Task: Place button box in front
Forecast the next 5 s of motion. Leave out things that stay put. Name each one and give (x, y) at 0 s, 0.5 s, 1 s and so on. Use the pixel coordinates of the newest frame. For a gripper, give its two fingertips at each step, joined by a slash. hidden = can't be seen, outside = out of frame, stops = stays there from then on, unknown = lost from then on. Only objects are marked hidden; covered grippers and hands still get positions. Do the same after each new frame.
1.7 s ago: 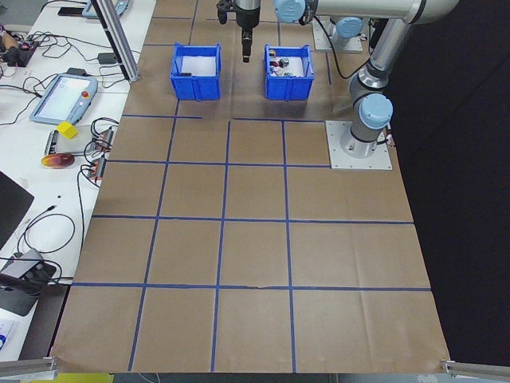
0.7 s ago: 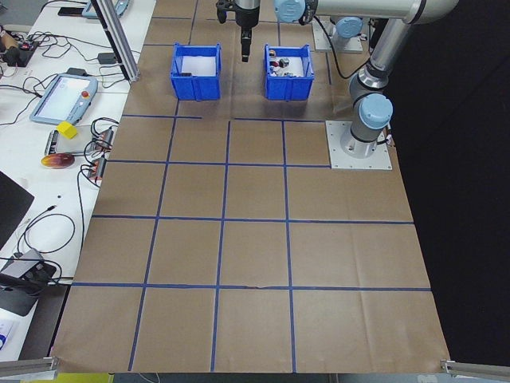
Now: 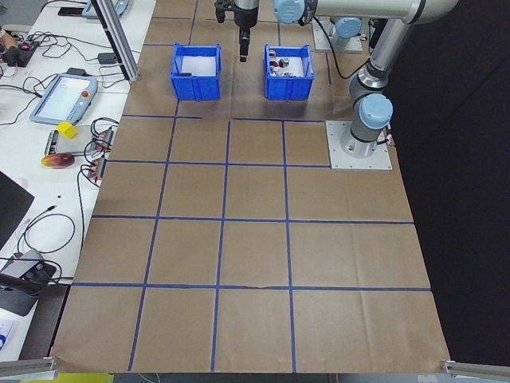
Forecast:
nearly empty blue bin with white liner: (196, 73) (196, 73) (196, 73) (196, 73) (196, 73) (196, 73) (196, 73) (196, 73) (195, 73) (194, 73) (190, 60)
left gripper: outside outside outside outside outside (204, 36)/(226, 36) (203, 49)/(225, 49) (204, 60)/(223, 60) (207, 61)/(220, 61) (211, 61)/(216, 61) (208, 48)/(213, 48)
right gripper: (243, 57)/(243, 62) (244, 57)/(244, 62) (250, 57)/(252, 62) (260, 56)/(267, 62) (271, 55)/(282, 62) (283, 55)/(298, 61) (298, 56)/(316, 61) (309, 57)/(329, 62) (306, 61)/(325, 64) (304, 64)/(321, 67) (304, 64)/(316, 66)

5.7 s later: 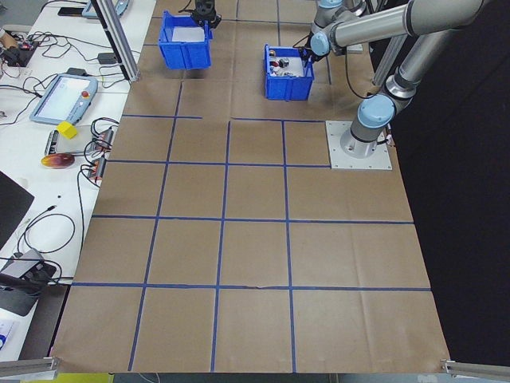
blue bin with buttons: (288, 73) (277, 71) (263, 70) (241, 70) (220, 71) (212, 69) (205, 67) (199, 66) (201, 67) stops
nearly empty blue bin with white liner: (186, 41) (192, 36) (200, 28) (209, 15) (218, 3) (221, 2) (224, 1) (227, 0) (231, 0) (236, 0) (245, 7)
left gripper: (204, 30)/(209, 30) (210, 22)/(214, 22) (214, 16)/(218, 16) outside outside outside outside outside outside outside outside
right gripper: (305, 63)/(309, 64) (295, 62)/(299, 63) (282, 61)/(287, 62) (262, 61)/(267, 62) (243, 61)/(248, 61) (234, 59)/(239, 59) (226, 57)/(230, 57) (220, 54)/(226, 56) (227, 50)/(240, 54) (234, 47)/(254, 53) (238, 45)/(253, 51)

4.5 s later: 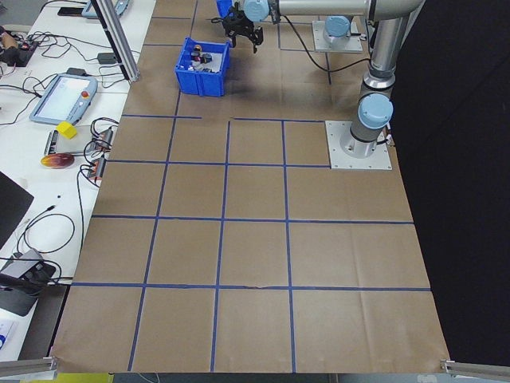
nearly empty blue bin with white liner: (236, 0) (246, 7) (256, 14) (265, 22) (264, 35) (263, 48) (263, 60) stops
left gripper: outside outside outside (281, 10)/(285, 10) (281, 24)/(286, 24) (281, 37)/(286, 38) (281, 50)/(286, 51) (282, 54)/(287, 55) outside outside outside
right gripper: (234, 46)/(255, 53) (239, 45)/(253, 50) (243, 43)/(251, 48) (247, 42)/(249, 47) (250, 46)/(251, 51) (252, 49)/(253, 55) (255, 52)/(255, 58) (257, 48)/(257, 54) (259, 49)/(259, 55) (260, 51)/(260, 57) (261, 53)/(261, 59)

